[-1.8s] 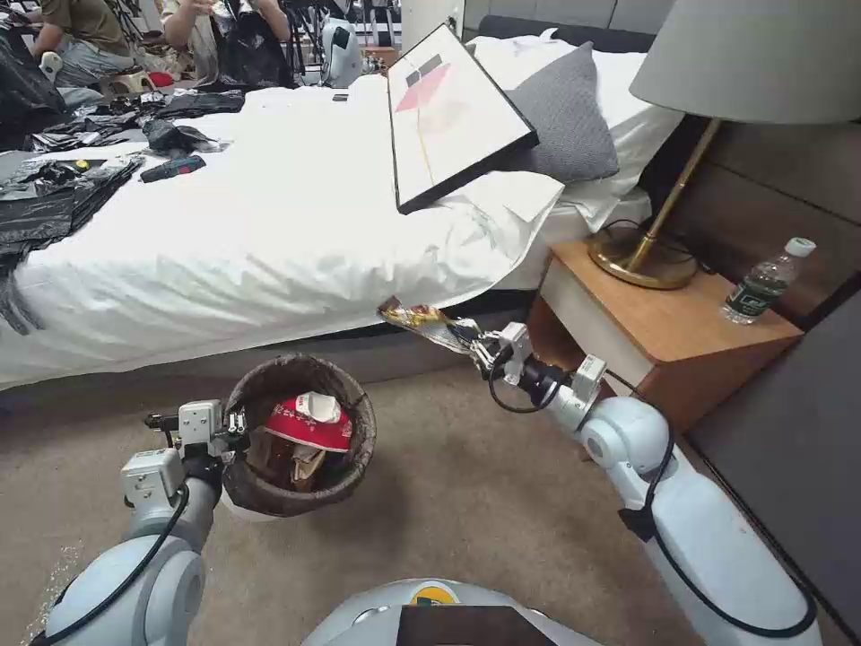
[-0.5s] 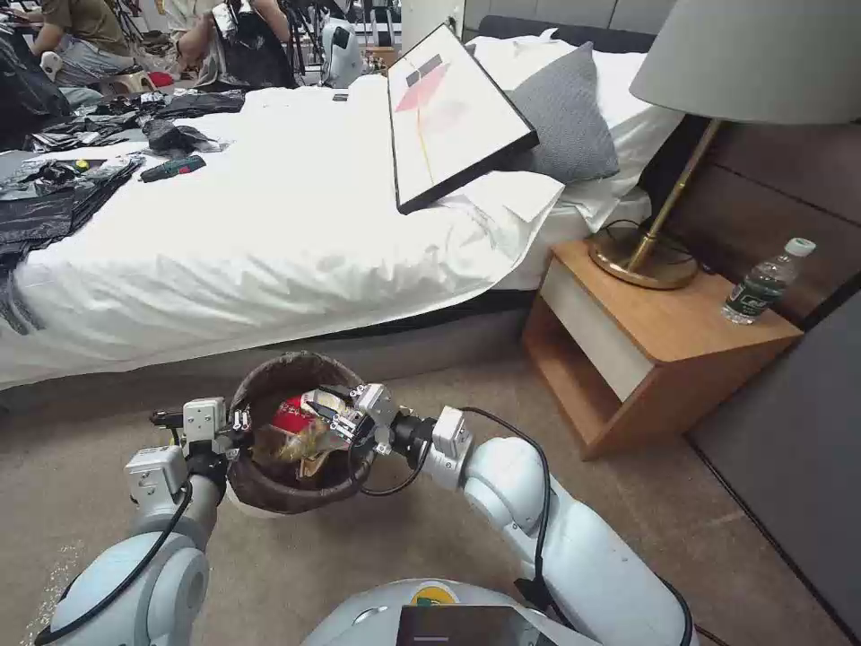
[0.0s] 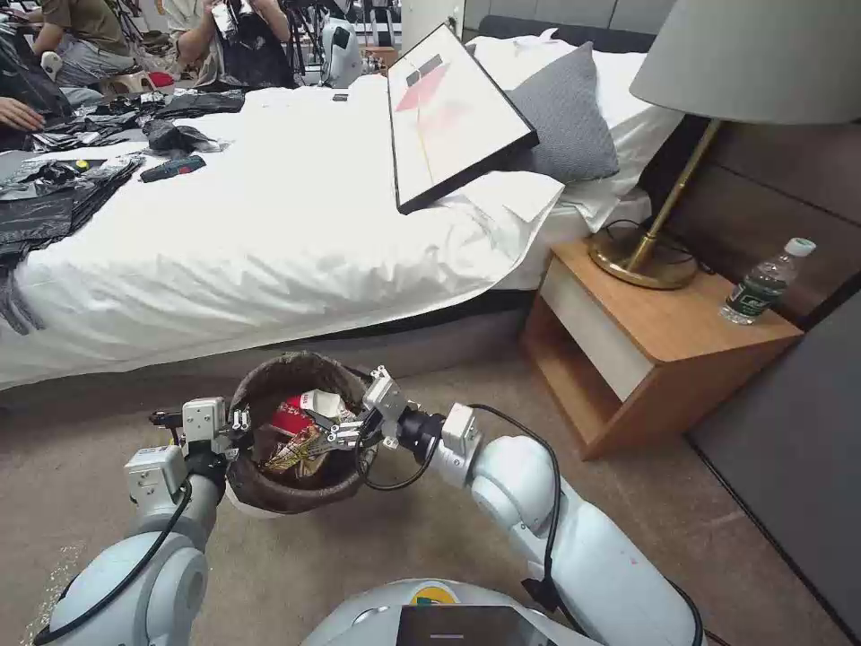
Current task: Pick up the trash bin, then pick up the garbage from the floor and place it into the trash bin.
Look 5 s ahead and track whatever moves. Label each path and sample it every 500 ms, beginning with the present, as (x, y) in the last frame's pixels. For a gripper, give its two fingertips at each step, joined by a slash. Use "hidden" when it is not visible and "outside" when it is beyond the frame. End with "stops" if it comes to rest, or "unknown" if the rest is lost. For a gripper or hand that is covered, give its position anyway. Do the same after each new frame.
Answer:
yellow snack wrapper: hidden hidden hidden hidden hidden hidden hidden hidden (382, 380) (428, 377) (457, 379)
robot's right gripper: (342, 373)/(307, 417) (378, 335)/(333, 384) (483, 329)/(430, 347) (540, 338)/(485, 348) (550, 338)/(495, 347) (542, 338)/(488, 349) stops

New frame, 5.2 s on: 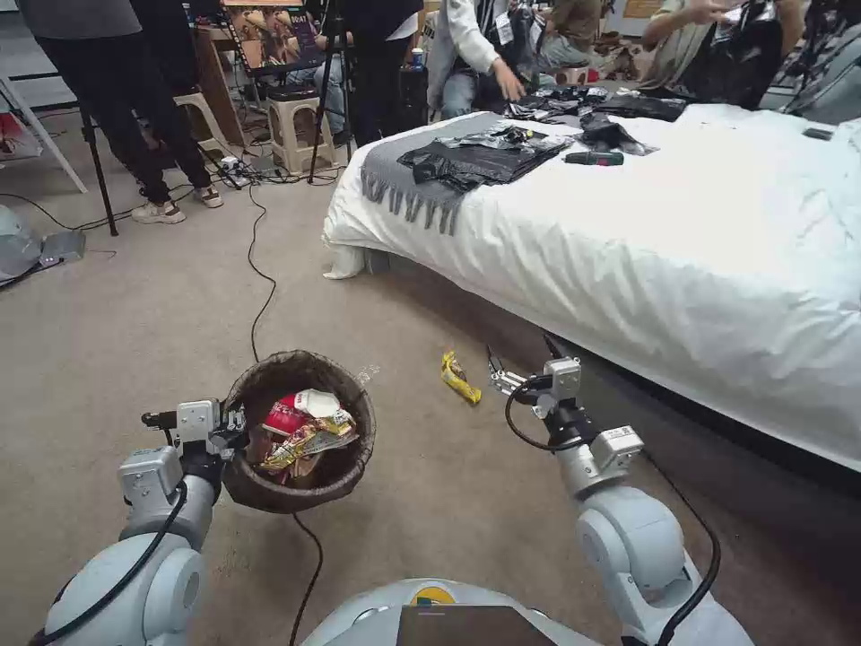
yellow snack wrapper: (459, 380) (459, 382) (460, 397) (462, 416) (464, 434) (465, 445) stops
robot's right gripper: (543, 338)/(489, 348) (541, 339)/(487, 348) (539, 340)/(486, 350) (538, 341)/(485, 351) (537, 342)/(484, 352) (489, 365)/(444, 381) (473, 392)/(435, 405) (470, 403)/(436, 411) (480, 416)/(446, 425) (481, 431)/(447, 443) (477, 443)/(445, 455)

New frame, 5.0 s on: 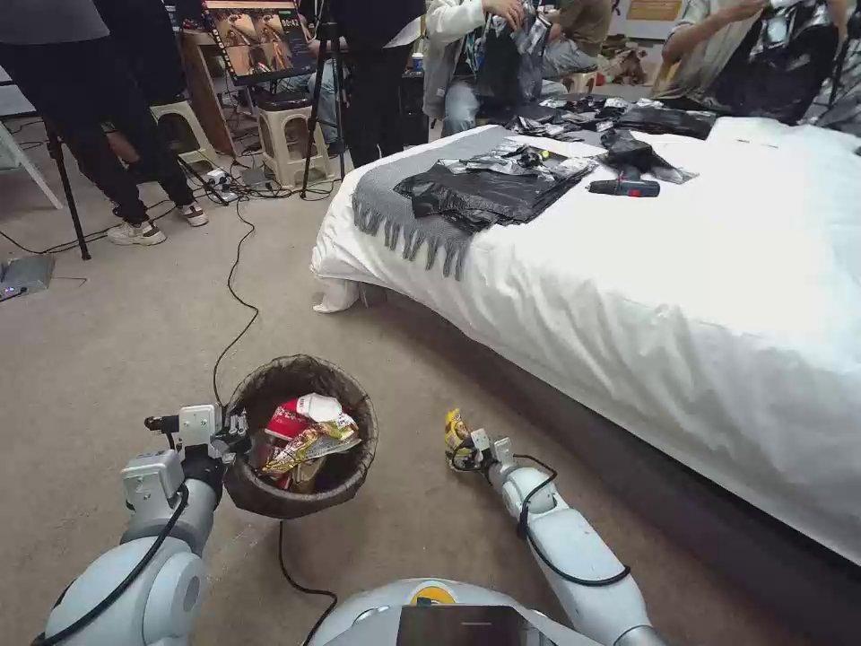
yellow snack wrapper: (465, 444) (467, 434) (470, 423) (468, 390) (457, 345) (381, 359) (316, 377) (296, 396) (320, 407) (344, 419) (344, 418)
robot's right gripper: (477, 443)/(445, 455) (465, 438)/(452, 444) (461, 423)/(460, 423) (461, 396)/(461, 397) (449, 346)/(449, 346) (388, 353)/(388, 353) (309, 397)/(309, 397) (278, 417)/(278, 417) (293, 398)/(271, 419) (336, 365)/(286, 412) (370, 337)/(318, 378)

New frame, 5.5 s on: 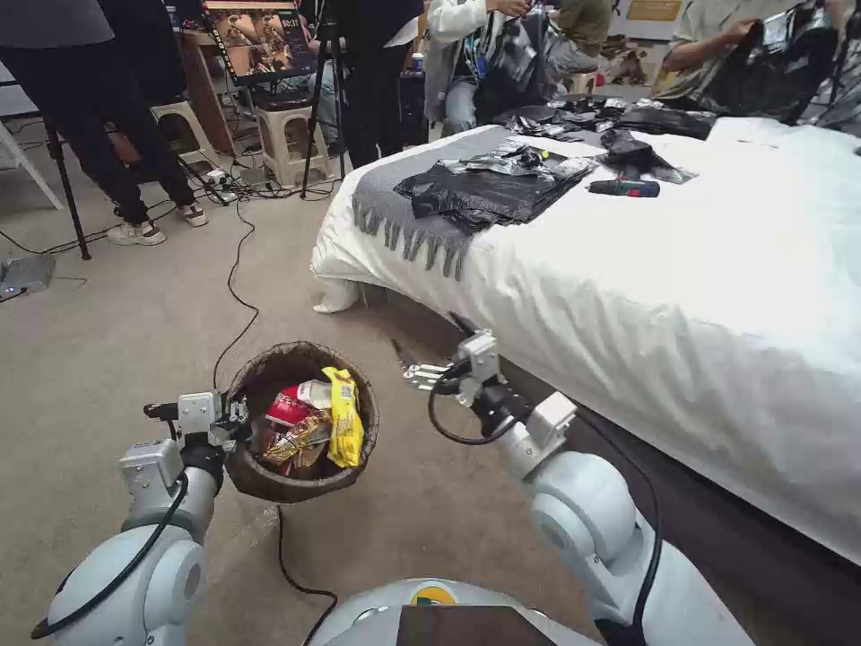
robot's right gripper: (448, 317)/(395, 344) (535, 326)/(478, 341) (576, 352)/(516, 362) (590, 360)/(528, 368) stops

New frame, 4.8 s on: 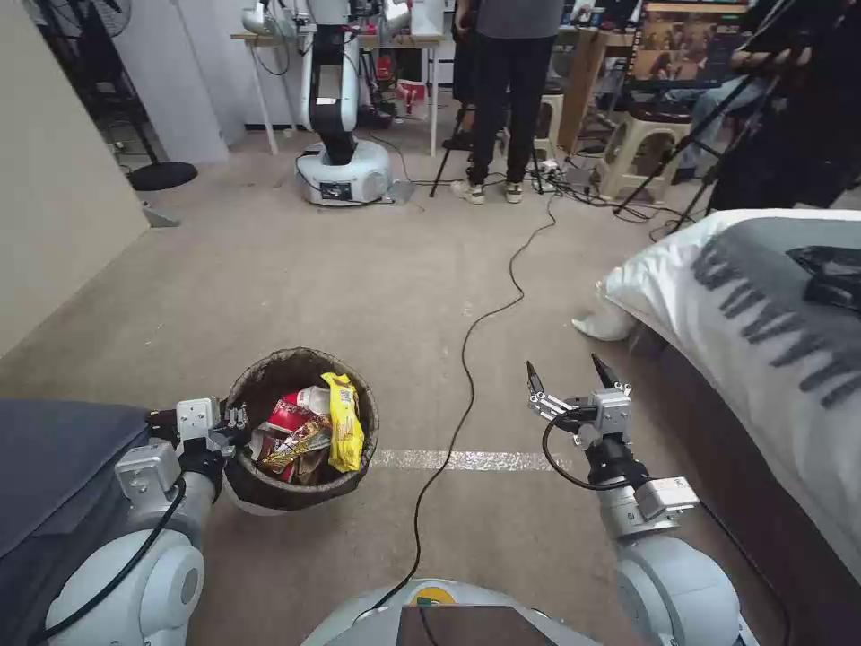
trash bin with dark liner: (300, 432) (311, 444) (315, 451) (317, 457) (319, 462) (321, 467) (319, 470) (316, 473) (308, 479) (294, 487) (287, 490)
gold foil wrapper: (305, 440) (316, 450) (320, 454) (321, 460) (323, 466) (324, 471) (322, 475) (319, 479) (309, 487) (288, 500) (284, 505)
yellow snack wrapper: (344, 423) (354, 429) (354, 430) (350, 436) (345, 443) (341, 450) (339, 453) (336, 458) (322, 468) (297, 483) (287, 494)
robot's left gripper: (238, 390)/(243, 389) (249, 399)/(254, 397) (247, 417)/(252, 415) (261, 423)/(265, 421) (265, 430)/(269, 428) (264, 434)/(267, 432) (261, 437)/(265, 436) (260, 440)/(264, 438) (251, 445)/(275, 434) (230, 451)/(283, 429) (223, 443)/(279, 421)

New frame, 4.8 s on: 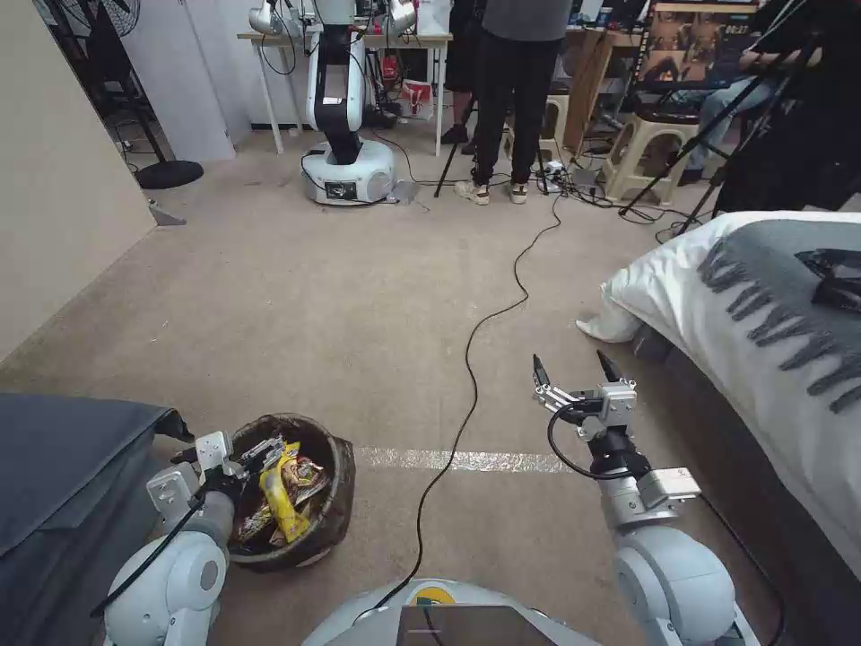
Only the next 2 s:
gold foil wrapper: (276, 507) (296, 501) stops
robot's left gripper: (226, 447)/(281, 425) (218, 441)/(275, 419) (201, 414)/(265, 396) (164, 383)/(248, 379) (165, 419)/(250, 413)
robot's right gripper: (597, 354)/(536, 358) (596, 353)/(536, 357) (597, 352)/(536, 356) (603, 362)/(541, 362) (614, 378)/(549, 377)

